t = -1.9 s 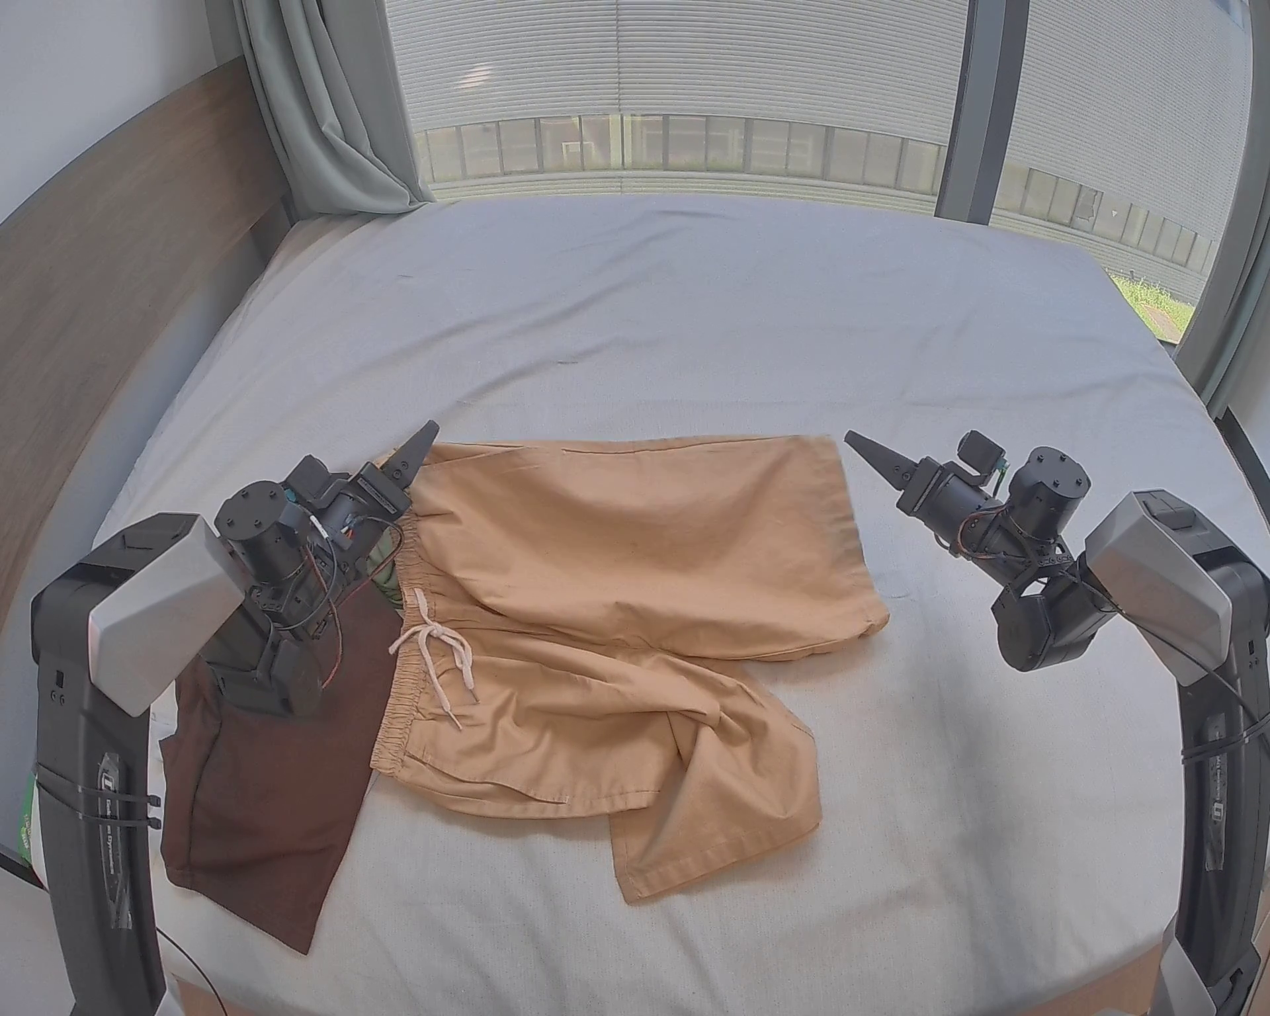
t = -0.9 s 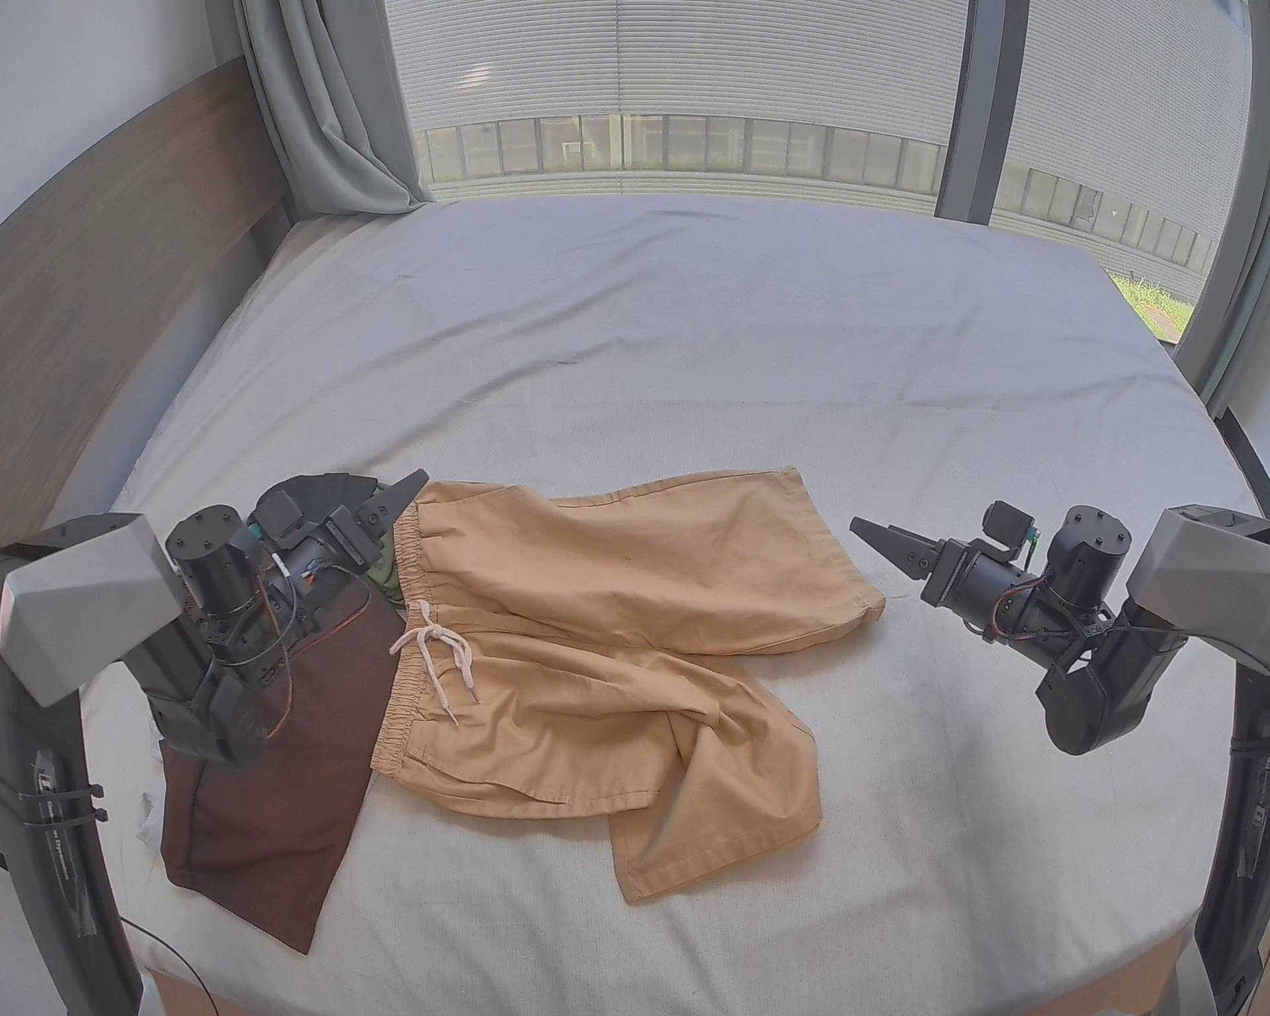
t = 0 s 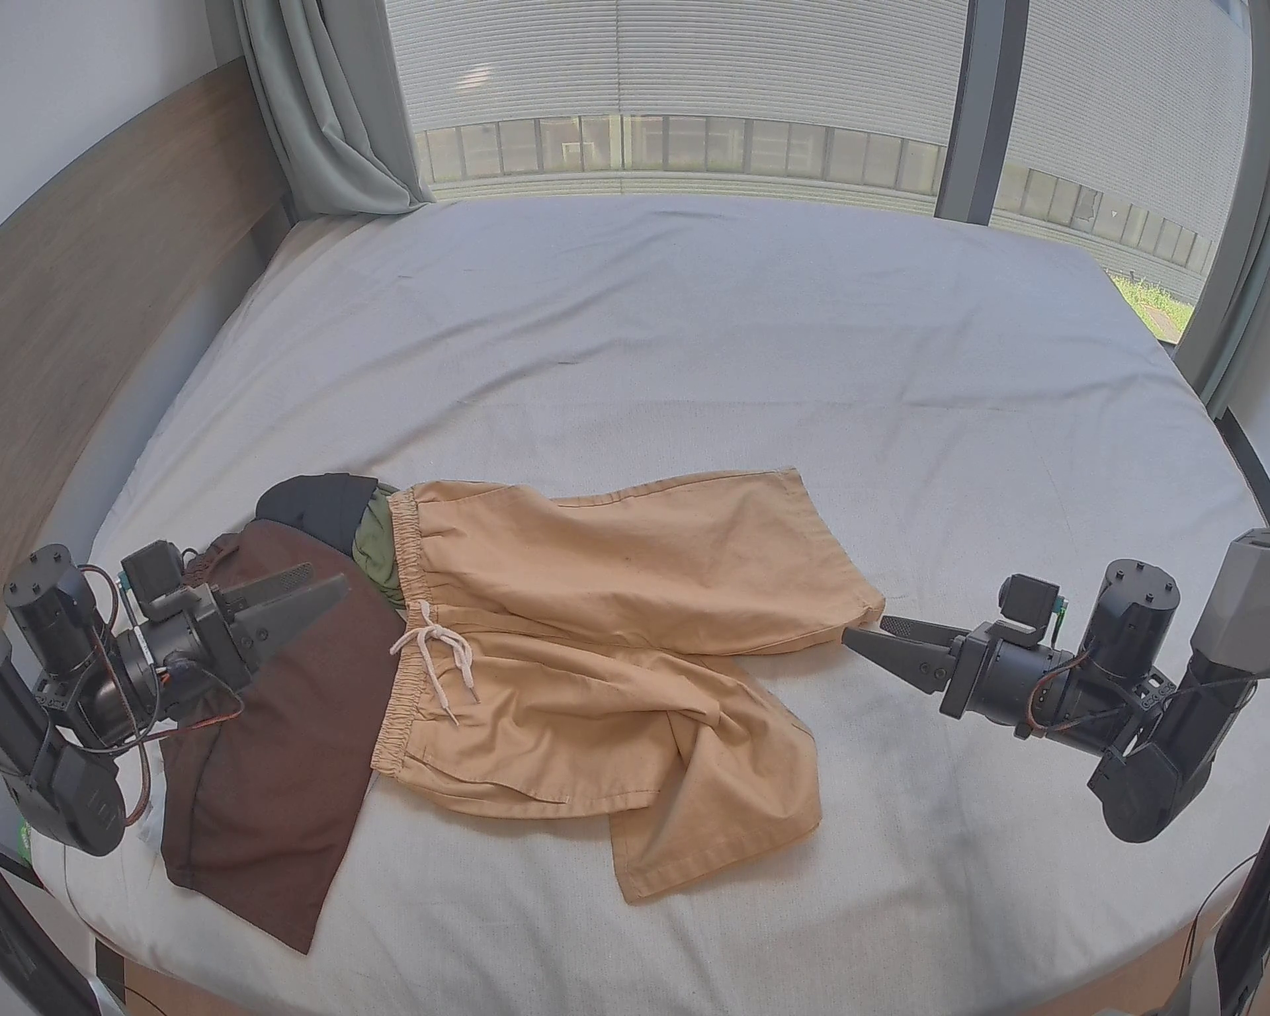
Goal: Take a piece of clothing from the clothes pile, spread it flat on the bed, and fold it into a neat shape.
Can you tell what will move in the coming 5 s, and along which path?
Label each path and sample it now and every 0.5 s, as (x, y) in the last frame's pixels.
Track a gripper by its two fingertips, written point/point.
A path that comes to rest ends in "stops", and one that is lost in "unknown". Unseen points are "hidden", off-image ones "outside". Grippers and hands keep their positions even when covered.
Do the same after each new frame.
robot's left gripper: (309, 572)/(341, 587) (314, 625)/(351, 692) (315, 638)/(355, 695) (318, 639)/(362, 689) (319, 640)/(363, 690) (317, 639)/(360, 689) (319, 640)/(363, 691) stops
robot's right gripper: (847, 631)/(885, 619) (845, 672)/(884, 658) (825, 748)/(871, 736) (800, 806)/(849, 795) (773, 832)/(823, 819) (740, 832)/(790, 826) (755, 789)/(806, 789) (798, 727)/(845, 733) (818, 741)/(867, 740) (834, 772)/(884, 766) (815, 785)/(864, 783)

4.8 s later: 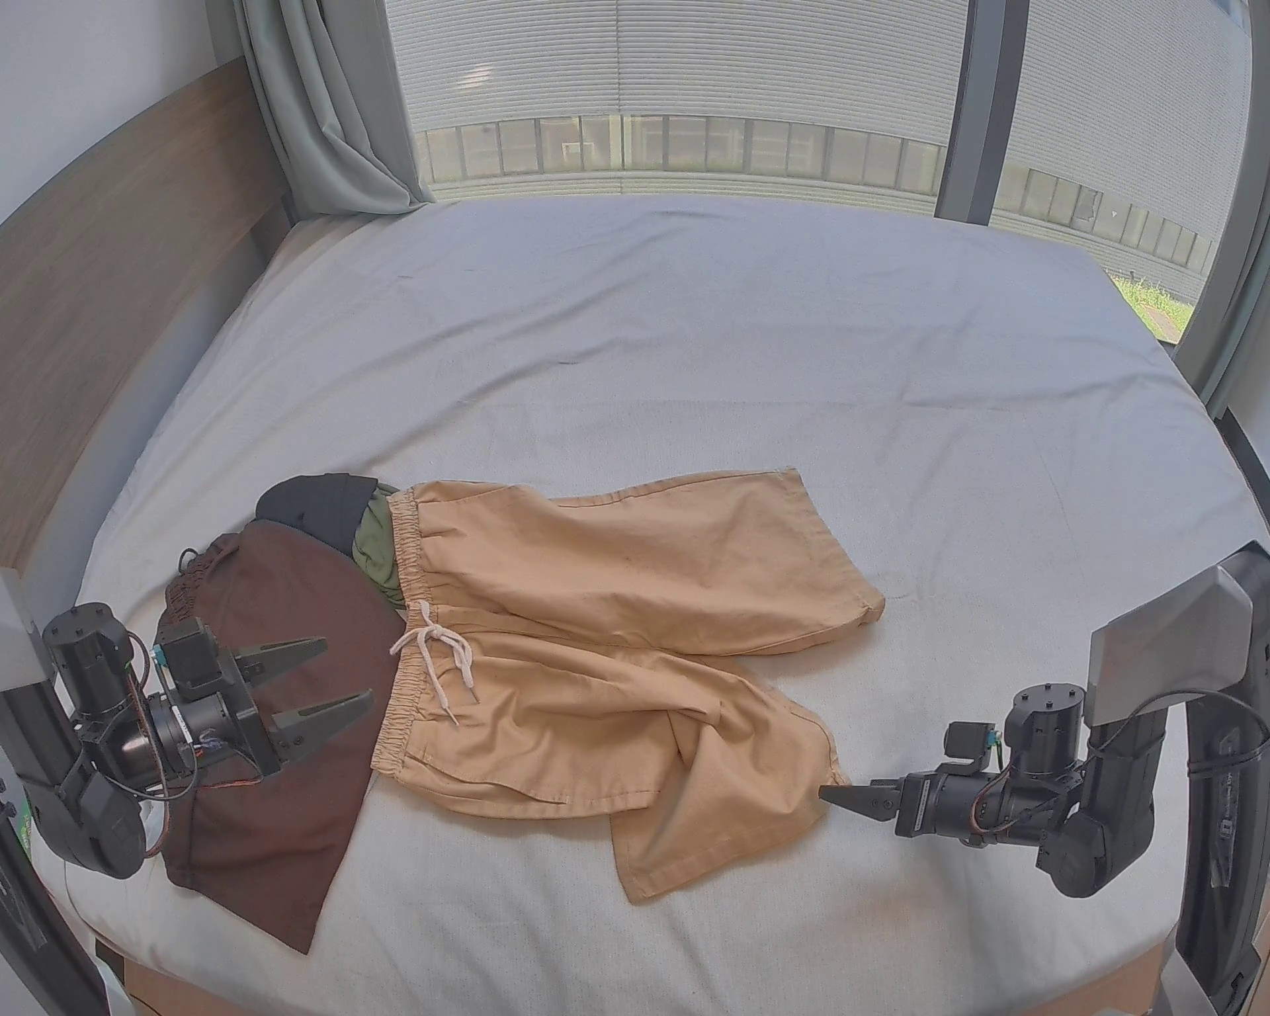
robot's right gripper: (823, 787)/(873, 782) (805, 778)/(852, 783) (833, 774)/(835, 775) (863, 733)/(865, 733) (874, 670)/(876, 671) (870, 631)/(873, 632) (869, 626)/(871, 627) (846, 639)/(898, 646) (828, 754)/(874, 742) (808, 796)/(855, 781) (781, 821)/(829, 804)

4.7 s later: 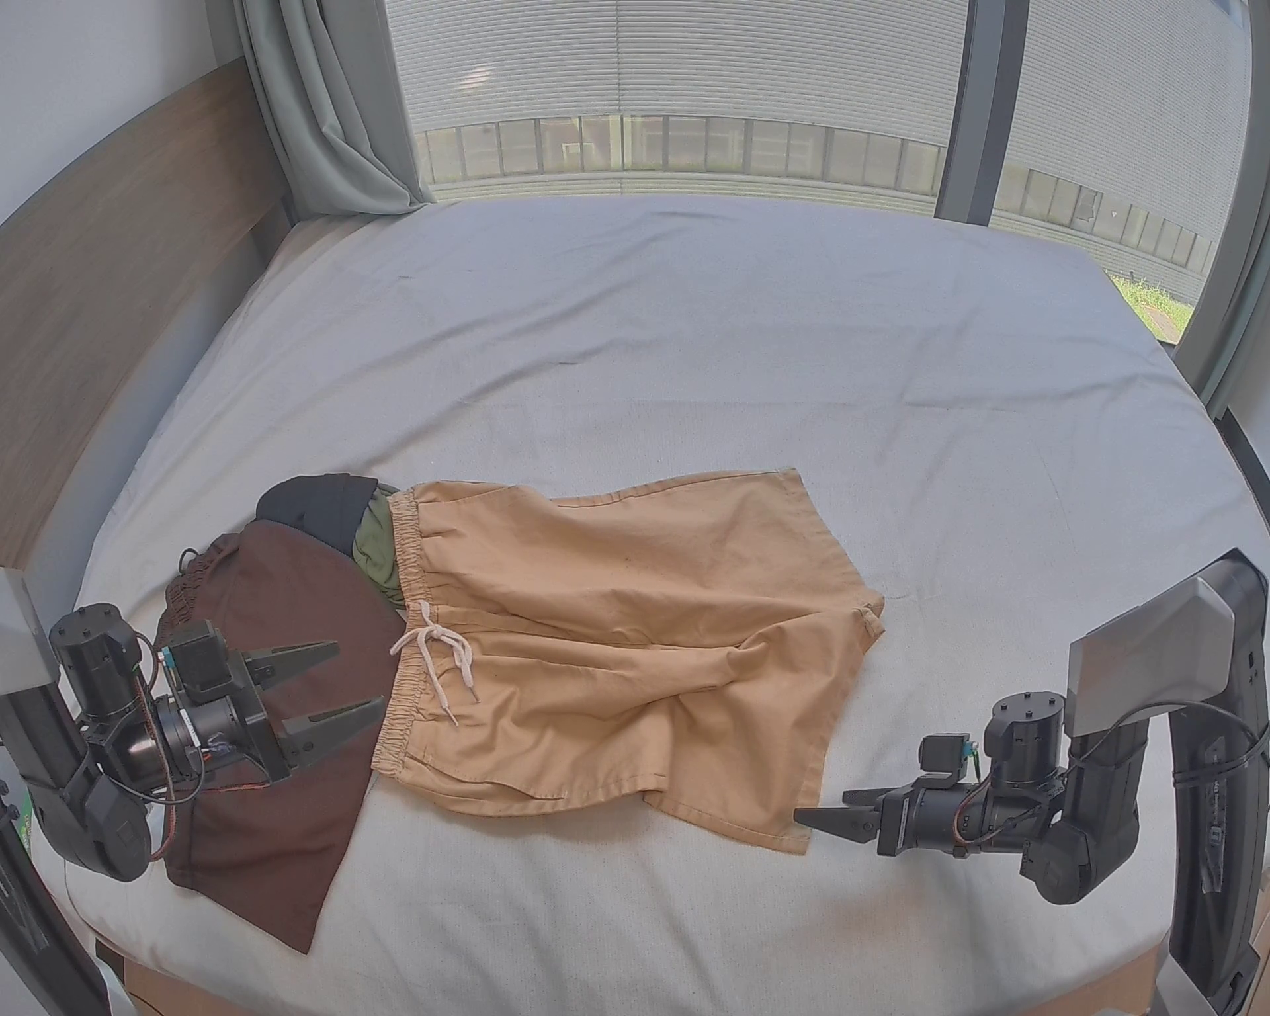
robot's left gripper: (338, 649)/(381, 704) (337, 647)/(380, 702) (337, 645)/(380, 700) (338, 646)/(380, 701) (338, 647)/(381, 702) (340, 652)/(383, 706) (342, 654)/(385, 709) (342, 656)/(386, 710) (346, 684)/(388, 731) (343, 712)/(383, 744) (347, 739)/(387, 764)
robot's right gripper: (797, 811)/(845, 795) (769, 824)/(817, 805) (758, 828)/(804, 808) (783, 819)/(788, 817) (853, 800)/(855, 799) (881, 792)/(883, 792) (886, 802)/(888, 801) (866, 804)/(898, 795) (856, 808)/(900, 792) stops

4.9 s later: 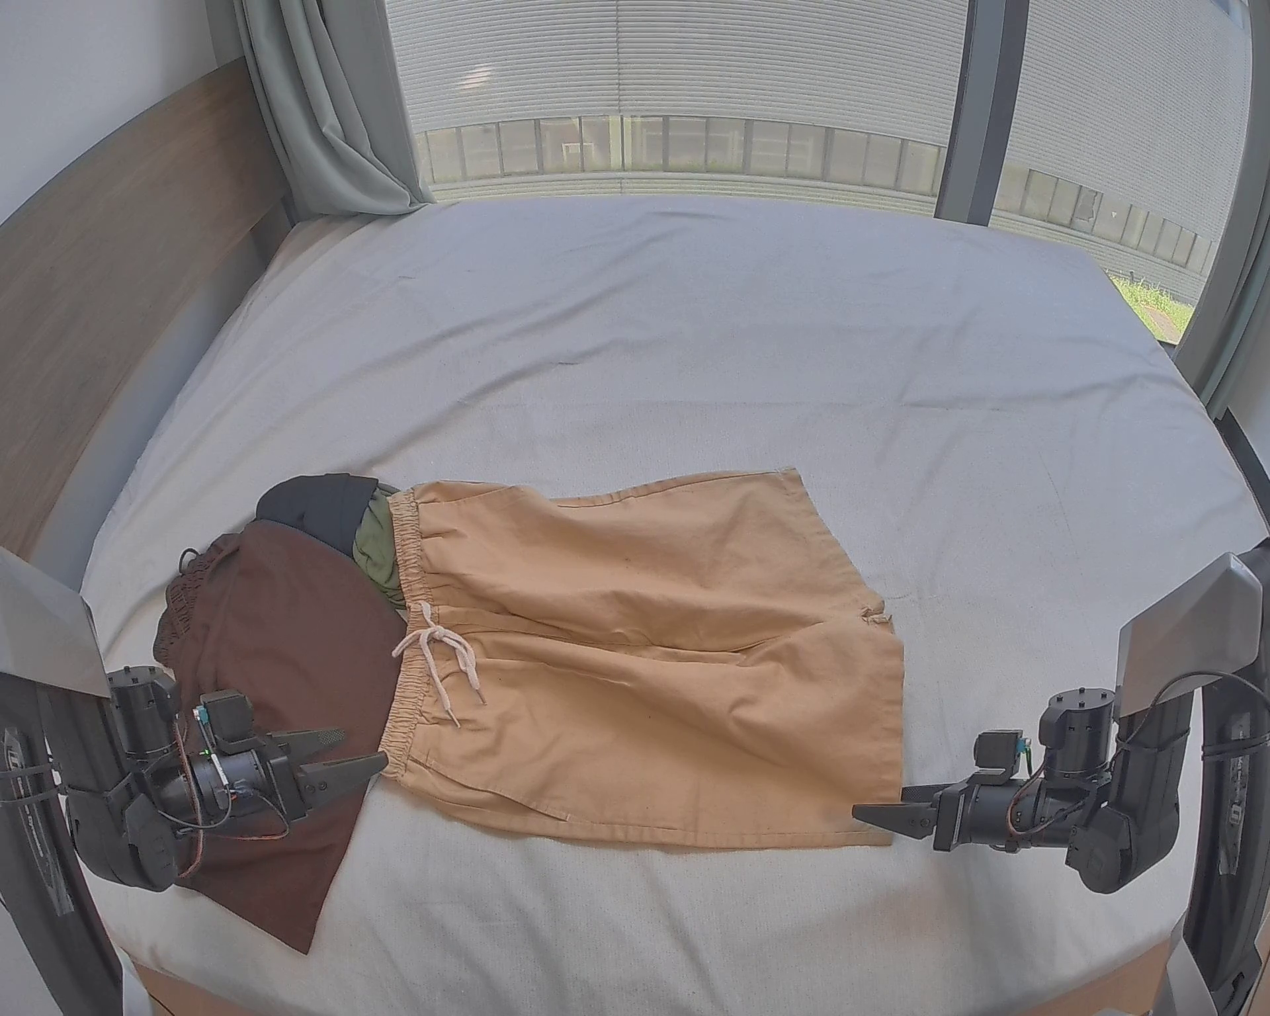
robot's left gripper: (345, 734)/(385, 760) (357, 758)/(396, 779) (366, 767)/(404, 780) (380, 770)/(417, 777) (387, 765)/(427, 771) (391, 762)/(431, 766) (411, 762)/(414, 762) stops
robot's right gripper: (856, 808)/(900, 791) (856, 807)/(900, 790) (855, 808)/(899, 791) (855, 807)/(899, 791) (855, 807)/(899, 790) (855, 807)/(899, 790) (854, 808)/(899, 791) (853, 836)/(895, 810) (841, 848)/(883, 821) (842, 837)/(874, 817) (860, 827)/(862, 826)

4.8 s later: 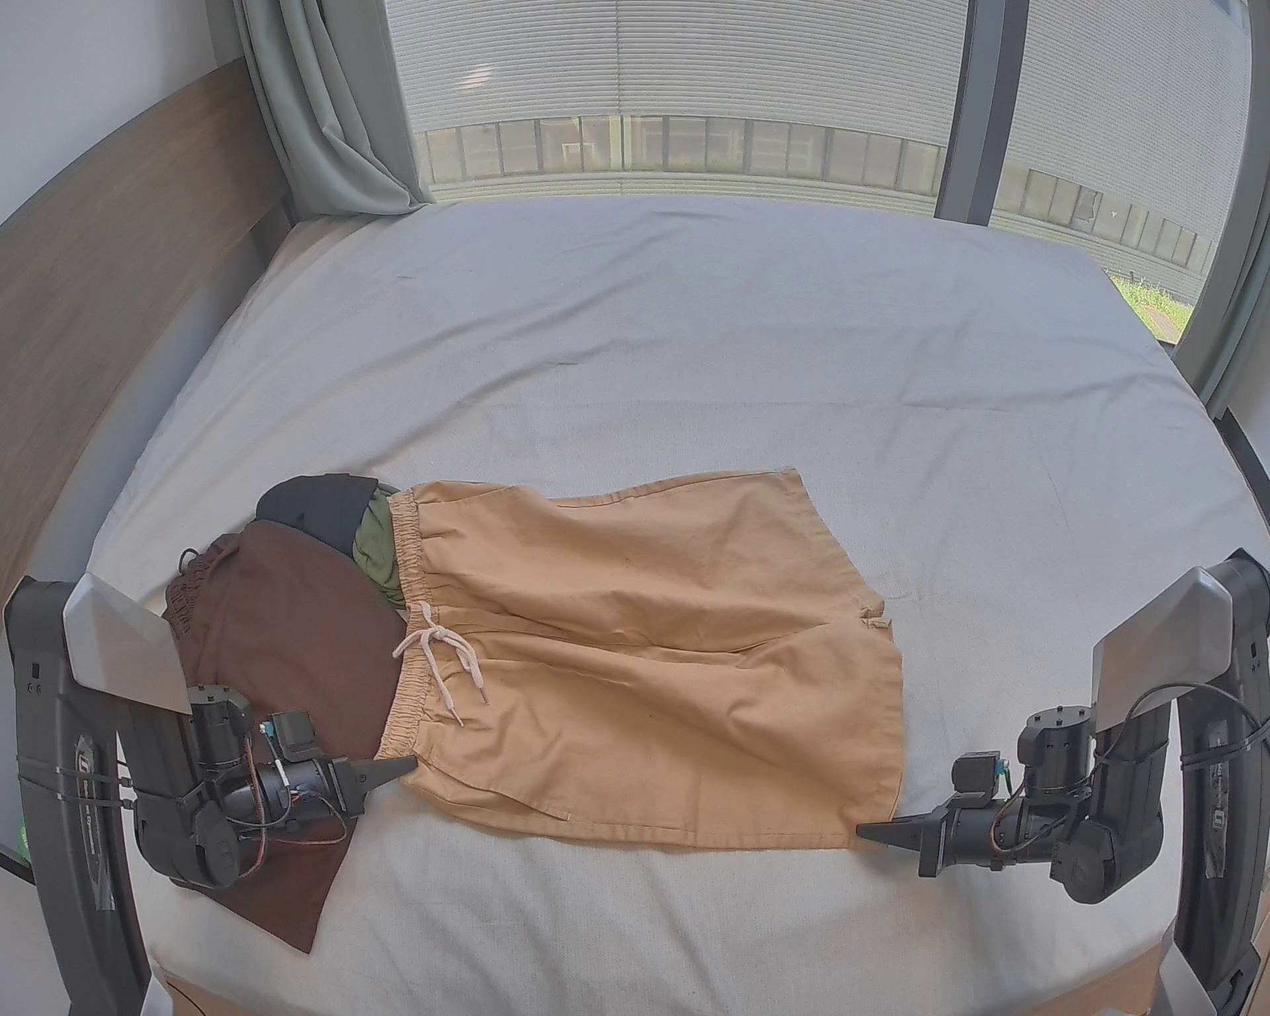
tan drawstring shorts: (643, 665) (643, 670) (643, 675) (643, 685) (643, 697) (643, 705) (642, 712) (641, 708) (640, 697) (640, 685) (639, 673)
robot's left gripper: (413, 764)/(416, 764) (413, 770)/(416, 770) (403, 796)/(406, 796) (398, 811)/(401, 812) (394, 831)/(397, 832) (388, 854)/(391, 856) (383, 871)/(386, 875) (385, 854)/(387, 857) (384, 784)/(386, 787) (384, 746)/(386, 748) (387, 726)/(390, 727)
robot's right gripper: (859, 827)/(861, 825) (863, 826)/(866, 825) (874, 826)/(876, 825) (884, 837)/(887, 835) (889, 855)/(892, 853) (895, 869)/(897, 867) (896, 875)/(898, 873) (895, 870)/(897, 867) (892, 828)/(893, 826) (896, 788)/(898, 786) (904, 762)/(906, 761)

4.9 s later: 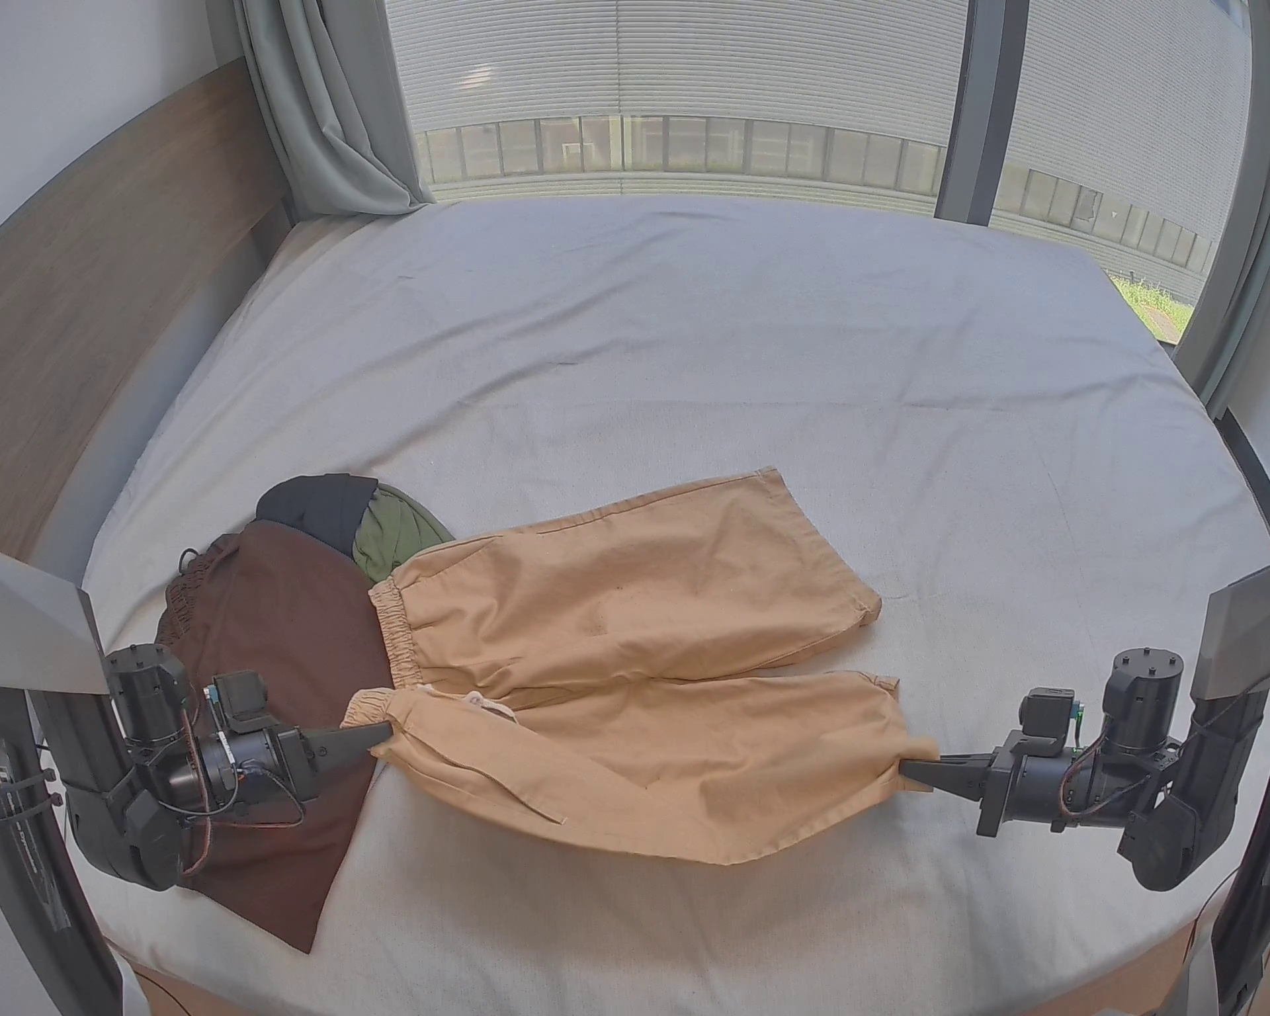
tan drawstring shorts: (639, 675) (639, 665) (639, 655) (638, 645) (636, 636) (633, 627) (633, 619) (635, 614) (637, 609) (639, 603) (643, 589)
robot's left gripper: (386, 730)/(389, 731) (382, 707)/(385, 707) (378, 692)/(381, 693) (375, 680)/(377, 680) (367, 659)/(370, 658) (372, 657)/(374, 656) (375, 653)/(378, 652) (377, 644)/(380, 643) (374, 632)/(377, 630) (378, 614)/(381, 611) (380, 593)/(383, 590)
robot's right gripper: (902, 763)/(904, 761) (910, 756)/(912, 753) (917, 739)/(919, 737) (920, 731)/(921, 729) (922, 694)/(924, 692) (905, 634)/(907, 633) (895, 588)/(897, 588) (882, 557)/(883, 557) (867, 518)/(869, 518) (848, 475)/(849, 475) (836, 452)/(838, 452)

